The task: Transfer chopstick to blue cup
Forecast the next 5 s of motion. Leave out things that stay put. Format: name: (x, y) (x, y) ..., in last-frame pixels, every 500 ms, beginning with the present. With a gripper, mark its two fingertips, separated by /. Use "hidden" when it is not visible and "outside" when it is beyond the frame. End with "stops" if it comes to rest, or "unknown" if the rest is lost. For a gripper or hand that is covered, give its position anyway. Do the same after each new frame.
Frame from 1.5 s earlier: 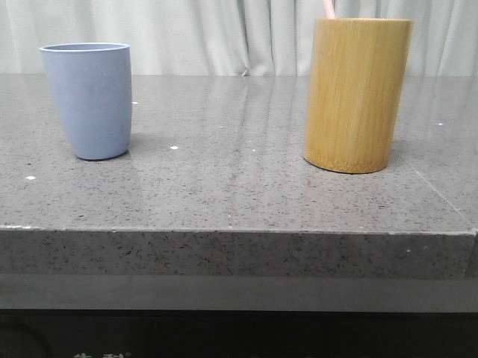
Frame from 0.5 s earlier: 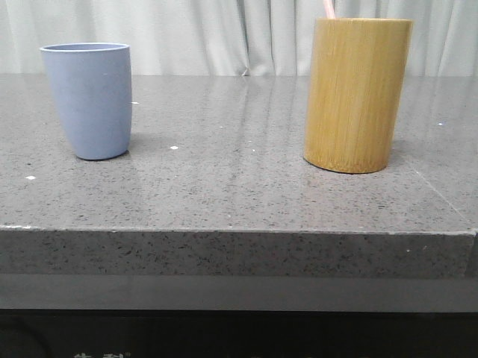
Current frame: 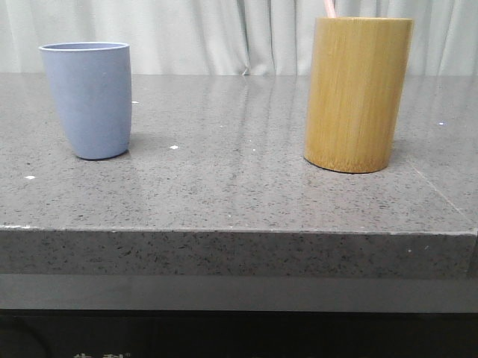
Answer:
blue cup: (90, 100) (90, 100) (90, 100) (90, 100) (90, 100) (90, 100) (90, 99) (131, 64) (204, 102) (211, 105) (211, 105)
black gripper: outside outside outside outside outside (96, 69)/(156, 72) (119, 79)/(140, 84) (165, 46)/(177, 51) (235, 84)/(250, 89) (228, 48)/(272, 54) outside

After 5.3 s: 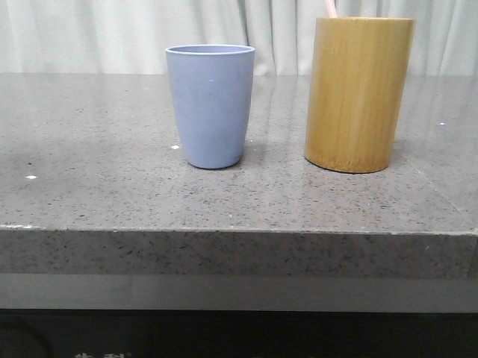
pink chopstick: (338, 45) (338, 45) (338, 45) (338, 45) (339, 44) (357, 13) hidden hidden (190, 38) (178, 52) (178, 52)

